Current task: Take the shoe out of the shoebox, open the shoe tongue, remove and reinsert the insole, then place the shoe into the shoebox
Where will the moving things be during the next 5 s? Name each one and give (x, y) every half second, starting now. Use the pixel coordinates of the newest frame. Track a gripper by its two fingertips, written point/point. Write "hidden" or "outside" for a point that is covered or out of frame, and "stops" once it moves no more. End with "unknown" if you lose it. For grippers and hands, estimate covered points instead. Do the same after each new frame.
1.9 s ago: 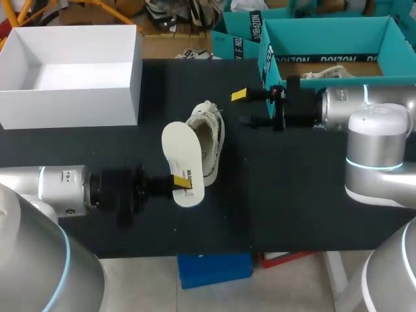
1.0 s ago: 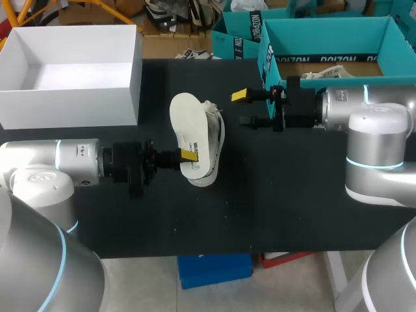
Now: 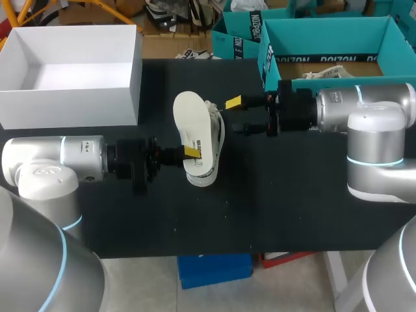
robot's left gripper: (199, 156)/(199, 157) (199, 156)/(199, 157) (199, 156)/(199, 157) (199, 156)/(199, 157) (199, 155)/(198, 157) (192, 139)/(181, 158) (190, 128)/(166, 145) (202, 120)/(168, 127) (205, 129)/(166, 129) (213, 126)/(174, 126) (218, 127)/(179, 130)
robot's right gripper: (225, 107)/(228, 128) (211, 111)/(215, 133) (202, 116)/(206, 130) (197, 125)/(198, 130) stops

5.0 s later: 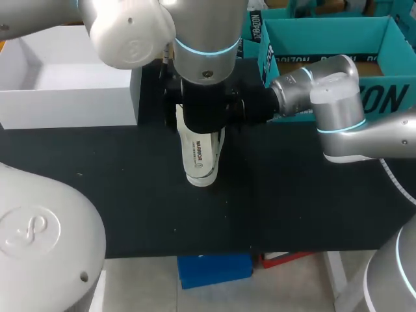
robot's left gripper: (218, 127)/(179, 130) (215, 106)/(178, 109) (208, 90)/(173, 93) (206, 81)/(172, 86) (206, 87)/(172, 92) (208, 111)/(172, 116) (214, 131)/(176, 137) (214, 142)/(175, 149) (202, 129)/(166, 141) (176, 131)/(145, 148) (172, 128)/(148, 149)

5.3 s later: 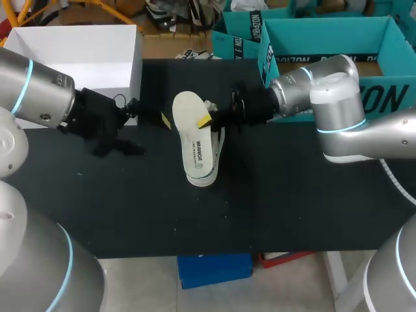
white insole: (193, 133) (193, 133) (193, 133) (193, 133) (193, 133) (193, 133) (193, 135) (187, 147) (166, 171) (150, 186) (146, 191)
robot's left gripper: (169, 128)/(148, 150) (151, 126)/(141, 154) (159, 123)/(159, 149) (177, 117)/(177, 141) (185, 117)/(185, 129) (190, 117)/(189, 127) (191, 122)/(191, 123) (187, 131)/(187, 132) (164, 159)/(163, 161) (151, 173)/(150, 174) (147, 177)/(146, 179)
robot's right gripper: (196, 127)/(196, 128) (196, 127)/(196, 128) (196, 127)/(196, 128) (196, 127)/(196, 128) (196, 127)/(196, 128) (196, 127)/(196, 128) (196, 127)/(196, 128) (213, 118)/(220, 135) (237, 123)/(250, 147) (257, 128)/(274, 153) (271, 131)/(291, 158)

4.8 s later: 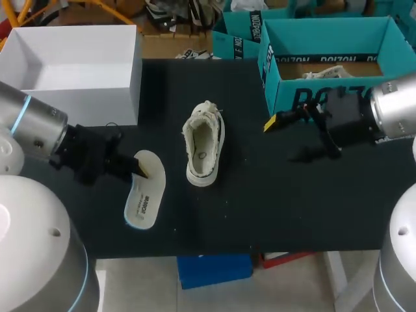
white insole: (146, 190) (147, 192) (164, 190) (179, 183) (190, 171) (196, 164) (198, 159) (195, 162) (195, 164) (197, 162) (199, 161)
robot's left gripper: (148, 176)/(147, 177) (151, 178)/(150, 180) (169, 184)/(168, 185) (185, 172)/(184, 173) (193, 161)/(192, 163) (201, 155)/(200, 157) (201, 150)/(200, 151) (203, 144)/(196, 152) (199, 155)/(192, 162) (196, 161)/(188, 167) (192, 167)/(192, 168)
robot's right gripper: (266, 130)/(284, 156) (280, 132)/(301, 159) (284, 133)/(305, 160) stops

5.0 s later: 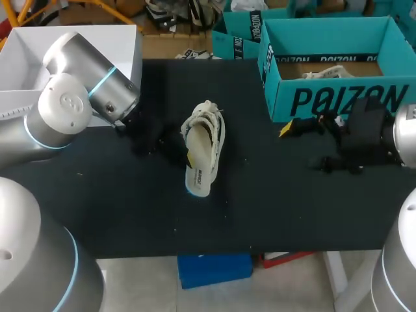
white insole: (199, 161) (197, 158) (196, 159) (195, 160) (199, 158) (199, 156) (199, 153) (198, 151) stops
robot's left gripper: (193, 166)/(192, 167) (189, 161)/(189, 161) (188, 166)/(188, 166) (186, 165)/(186, 166) (192, 161)/(192, 162) (192, 158)/(192, 158) (194, 155)/(193, 155) (194, 151)/(193, 151) (197, 147)/(190, 154) (195, 162)/(187, 167) (193, 164)/(191, 166)

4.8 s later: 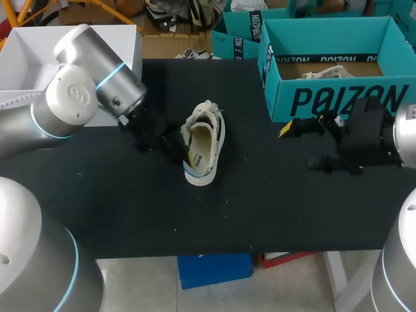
robot's left gripper: (192, 166)/(191, 167) (194, 165)/(192, 166) (195, 163)/(193, 164) (196, 159)/(195, 160) (198, 153)/(196, 155) (203, 153)/(197, 158) (184, 149)/(179, 153) (183, 158)/(183, 158) (188, 164)/(188, 164) (191, 162)/(191, 162) (189, 155)/(189, 155)

